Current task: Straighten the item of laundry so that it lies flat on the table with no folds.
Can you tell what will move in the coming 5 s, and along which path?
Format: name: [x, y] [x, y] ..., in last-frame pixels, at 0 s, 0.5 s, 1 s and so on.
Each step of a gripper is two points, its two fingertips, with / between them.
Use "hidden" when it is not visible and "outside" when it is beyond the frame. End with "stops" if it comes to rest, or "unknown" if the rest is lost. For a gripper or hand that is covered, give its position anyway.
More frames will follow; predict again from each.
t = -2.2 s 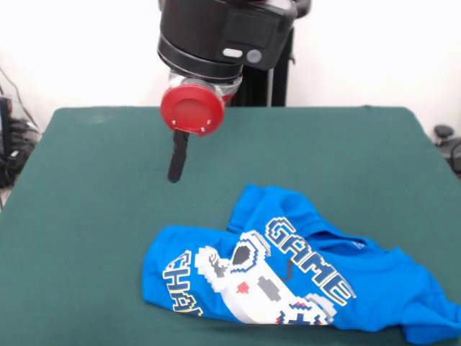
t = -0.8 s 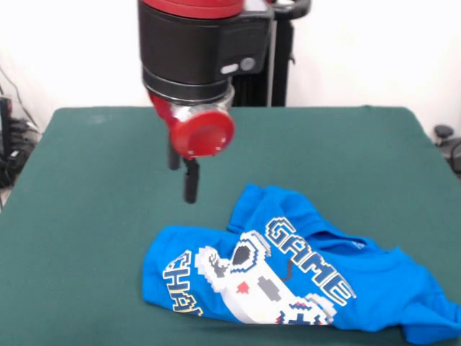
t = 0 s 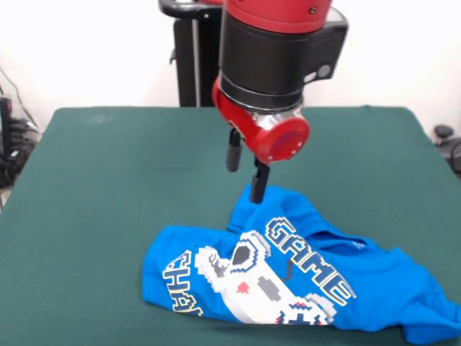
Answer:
gripper: [251, 198]/[234, 174] [269, 197]/[252, 174] [290, 194]/[272, 172] [286, 178]/[269, 158] [272, 187]/[256, 166] [256, 209]/[241, 189] [252, 220]/[238, 200] [250, 199]/[236, 180] [251, 182]/[237, 163] [248, 188]/[235, 169] [245, 201]/[232, 184]

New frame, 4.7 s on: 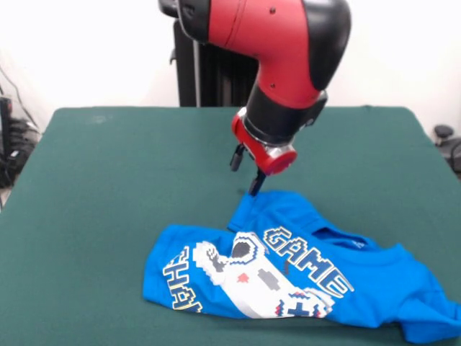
gripper: [248, 191]/[235, 172] [245, 201]/[232, 184] [244, 203]/[231, 185] [242, 203]/[242, 203] [242, 203]/[242, 203] [245, 201]/[245, 201] [253, 189]/[253, 189] [257, 172]/[257, 172] [261, 164]/[261, 164] [273, 180]/[260, 164] [271, 182]/[258, 165]

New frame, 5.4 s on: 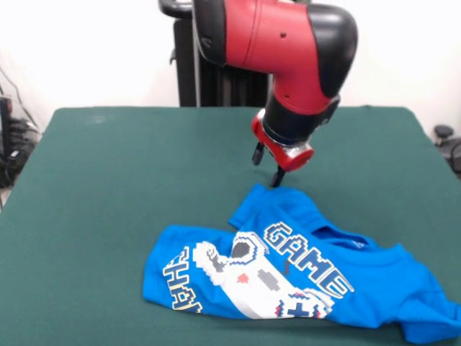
gripper: [270, 184]/[257, 166] [250, 186]/[238, 168] [228, 180]/[218, 161] [239, 190]/[228, 171] [252, 197]/[240, 179] [254, 207]/[242, 188] [253, 211]/[242, 193] [252, 211]/[251, 209] [253, 211]/[253, 211] [261, 209]/[261, 209] [277, 186]/[277, 186]

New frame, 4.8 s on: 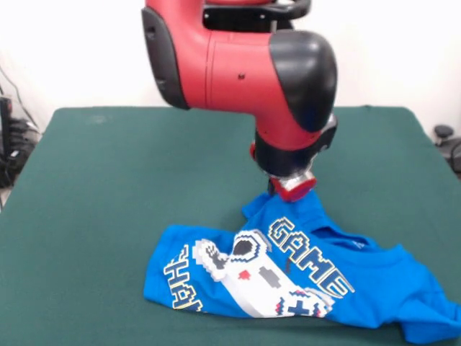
blue printed T-shirt: [300, 266] [301, 263] [301, 262] [298, 252] [294, 239] [286, 224] [275, 207] [259, 180] [243, 156] [241, 167] [241, 167]
gripper: [273, 200]/[273, 200] [279, 180]/[279, 180] [275, 179]/[275, 179] [258, 167]/[258, 167] [239, 139]/[239, 139] [220, 125]/[220, 125] [224, 110]/[224, 110] [224, 65]/[224, 65] [194, 44]/[193, 43] [192, 58]/[184, 39] [214, 82]/[204, 65]

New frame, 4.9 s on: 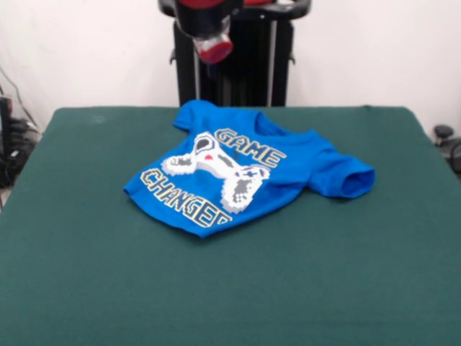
gripper: [209, 73]/[200, 56] [225, 116]/[214, 99] [238, 154]/[225, 138] [240, 185]/[226, 168] [239, 185]/[225, 168] [237, 180]/[224, 162] [235, 140]/[224, 120] [228, 137]/[215, 117] [240, 190]/[223, 170] [236, 203]/[234, 200] [226, 201]/[226, 201]

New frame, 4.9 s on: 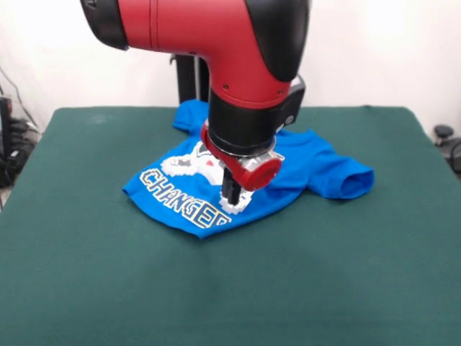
blue printed T-shirt: [241, 168] [241, 168] [241, 168] [241, 168] [241, 168] [240, 168] [240, 168] [243, 181] [245, 189] [246, 195] [246, 200]
gripper: [230, 200]/[230, 200] [210, 207]/[210, 207] [214, 218]/[214, 218] [216, 212]/[216, 212] [210, 208]/[210, 208] [204, 222]/[204, 222] [203, 223]/[203, 223] [210, 239]/[210, 239] [245, 252]/[245, 252] [220, 243]/[220, 243] [193, 242]/[193, 242]

